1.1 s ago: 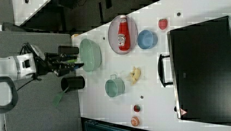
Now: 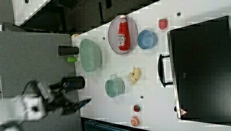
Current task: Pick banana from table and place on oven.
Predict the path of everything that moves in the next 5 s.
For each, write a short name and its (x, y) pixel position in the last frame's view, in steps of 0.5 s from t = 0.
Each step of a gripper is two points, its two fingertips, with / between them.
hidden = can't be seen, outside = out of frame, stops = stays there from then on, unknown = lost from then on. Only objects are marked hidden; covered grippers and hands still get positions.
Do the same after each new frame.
yellow peeled plush banana: (134, 76) (134, 76) (134, 76) (134, 76) (134, 76) (129, 74) (120, 71) (99, 73) (93, 73) (115, 64) (170, 74)
black robot gripper: (91, 99)/(70, 84) (106, 93)/(90, 80) (122, 88)/(110, 76) (136, 83)/(127, 73) (137, 83)/(131, 77) (132, 79)/(127, 75) (122, 77)/(116, 73) (102, 80)/(95, 76) (96, 80)/(88, 75) (118, 72)/(110, 67) (174, 85)/(165, 79)

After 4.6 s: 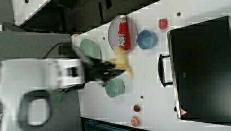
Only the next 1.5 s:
yellow peeled plush banana: (122, 62) (187, 78) (199, 87) (208, 93)
black robot gripper: (125, 70)/(116, 65) (190, 90)/(181, 84) (188, 88)/(178, 83) (187, 86)/(175, 82)

